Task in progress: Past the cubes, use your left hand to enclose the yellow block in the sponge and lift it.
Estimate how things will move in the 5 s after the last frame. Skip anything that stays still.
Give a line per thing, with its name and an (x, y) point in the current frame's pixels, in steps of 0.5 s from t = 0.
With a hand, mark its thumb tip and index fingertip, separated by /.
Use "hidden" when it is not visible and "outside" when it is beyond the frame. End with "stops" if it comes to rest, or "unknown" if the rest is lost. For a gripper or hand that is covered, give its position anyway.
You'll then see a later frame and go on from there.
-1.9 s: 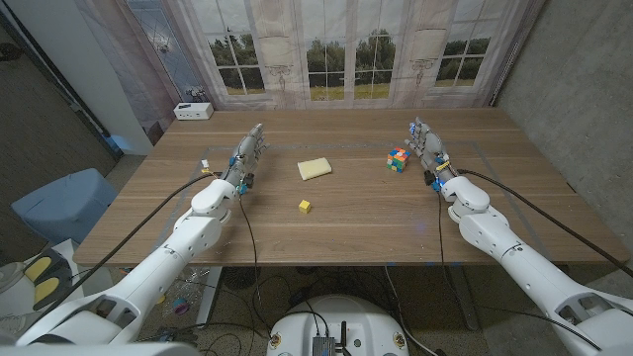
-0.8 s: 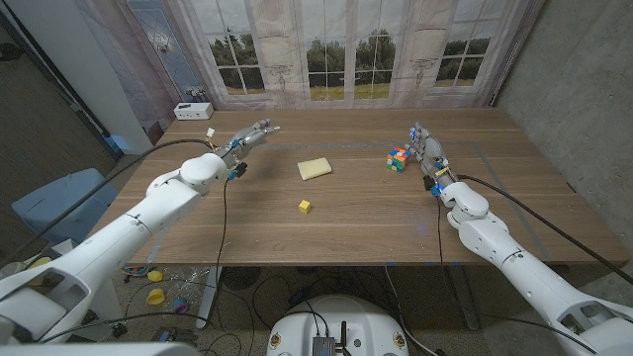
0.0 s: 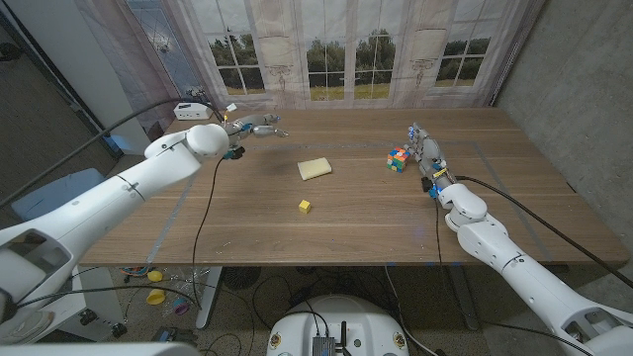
left robot hand: (287, 134)/(279, 118) (292, 136)/(290, 116) (290, 139)/(296, 114) (284, 142)/(298, 121) (278, 146)/(301, 127) (278, 150)/(305, 133) (281, 154)/(311, 138) (287, 159)/(316, 143) (291, 164)/(321, 148) (294, 167)/(325, 153) (298, 170)/(329, 157)
right robot hand: (410, 133)/(414, 124) (409, 136)/(413, 128) (410, 143)/(412, 133) (409, 147)/(409, 136) (406, 149)/(406, 137) (401, 148)/(401, 136) (391, 140)/(392, 130) (381, 130)/(382, 119) (374, 124)/(374, 113) (371, 122)/(372, 110) (369, 119)/(370, 107)

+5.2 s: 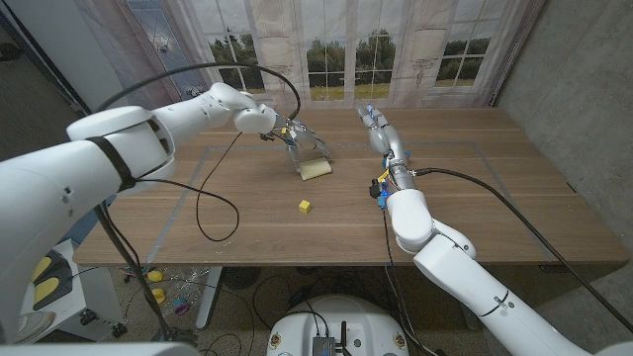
pale yellow sponge: (315, 168) (315, 169) (318, 170) (320, 167) (320, 167) (316, 168) (315, 165) (317, 166) (317, 172) (315, 181) (311, 190)
left robot hand: (299, 171)/(330, 158) (302, 175)/(332, 163) (303, 178)/(332, 165) (311, 174)/(332, 163) (312, 173)/(330, 164) (308, 174)/(325, 165) (307, 171)/(325, 162) (308, 173)/(327, 163) (309, 180)/(327, 168) (307, 189)/(326, 177) (304, 199)/(323, 185)
right robot hand: (368, 118)/(369, 106) (369, 118)/(370, 106) (372, 120)/(373, 108) (373, 121)/(375, 109) (373, 121)/(376, 109) (375, 121)/(378, 110) (379, 125)/(381, 113) (384, 128)/(384, 116) (389, 132)/(388, 117) stops

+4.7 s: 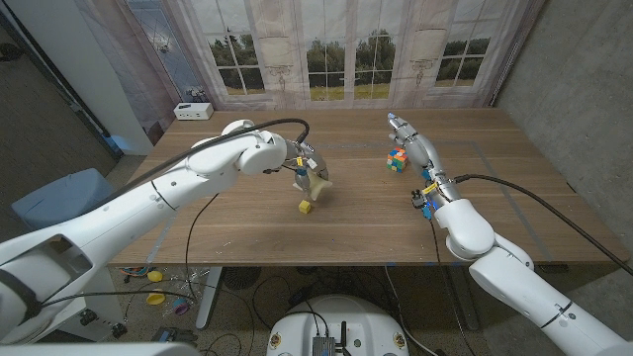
pale yellow sponge: (314, 185) (309, 194) (304, 198) (304, 201) (305, 204) (307, 206) (304, 204) (302, 200) (299, 185) (295, 171) (293, 158)
left robot hand: (307, 194)/(325, 180) (303, 203)/(321, 188) (299, 208)/(317, 193) (299, 211)/(317, 196) (300, 213)/(318, 199) (300, 213)/(318, 200) (299, 211)/(315, 199) (298, 207)/(312, 195) (297, 193)/(306, 180) (296, 180)/(301, 165) (296, 167)/(296, 152)

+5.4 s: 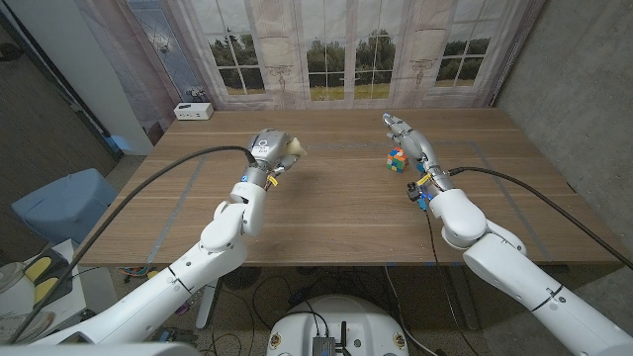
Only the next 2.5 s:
pale yellow sponge: (291, 149) (286, 142) (281, 137) (277, 133) (273, 130) (269, 128)
left robot hand: (296, 157)/(292, 142) (293, 151)/(283, 135) (288, 143)/(275, 129) (287, 135)/(271, 124) (283, 130)/(267, 120) (280, 126)/(263, 118)
right robot hand: (388, 133)/(385, 115) (386, 135)/(383, 116) (382, 136)/(381, 117) (376, 139)/(380, 118) stops

